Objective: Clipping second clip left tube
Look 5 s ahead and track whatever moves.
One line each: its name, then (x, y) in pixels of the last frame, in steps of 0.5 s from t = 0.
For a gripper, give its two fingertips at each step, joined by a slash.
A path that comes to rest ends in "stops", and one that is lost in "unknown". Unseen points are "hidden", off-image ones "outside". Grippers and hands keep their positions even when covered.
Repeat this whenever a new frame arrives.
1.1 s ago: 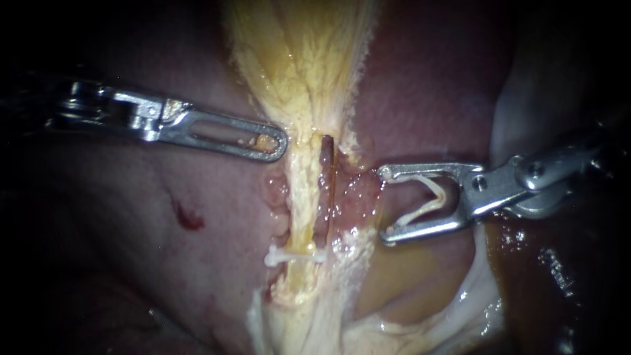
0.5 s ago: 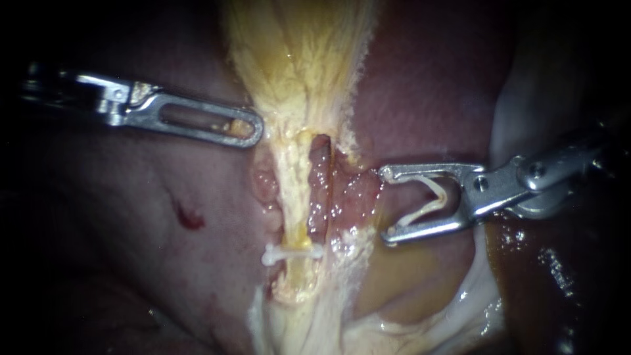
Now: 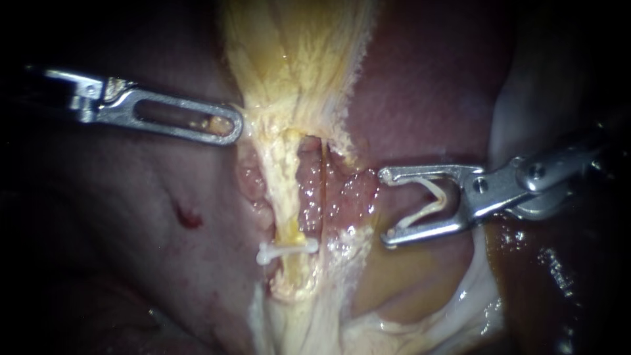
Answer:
white V-shaped surgical clip: (419, 203) (373, 226) (345, 229) (332, 231) (318, 240) (301, 250) (291, 257) (282, 264) (278, 272) (274, 279) (270, 287)
white bar-shaped surgical clip: (287, 250) (287, 250) (287, 250) (287, 250) (285, 252) (282, 256) (280, 259) (279, 262) (278, 270) (277, 278) (276, 286)
left gripper: (242, 126)/(238, 131) (242, 126)/(238, 131) (242, 126)/(238, 131) (243, 127)/(239, 132) (245, 128)/(241, 133) (249, 128)/(245, 133) stops
right gripper: (381, 175)/(384, 240) (336, 200)/(338, 262) (314, 206)/(314, 262) (302, 209)/(302, 263) (287, 218)/(287, 274) (269, 229)/(270, 284) (257, 236)/(262, 290) (246, 243)/(253, 296) (243, 256)/(249, 296) (240, 269)/(244, 296) (238, 282)/(240, 297)

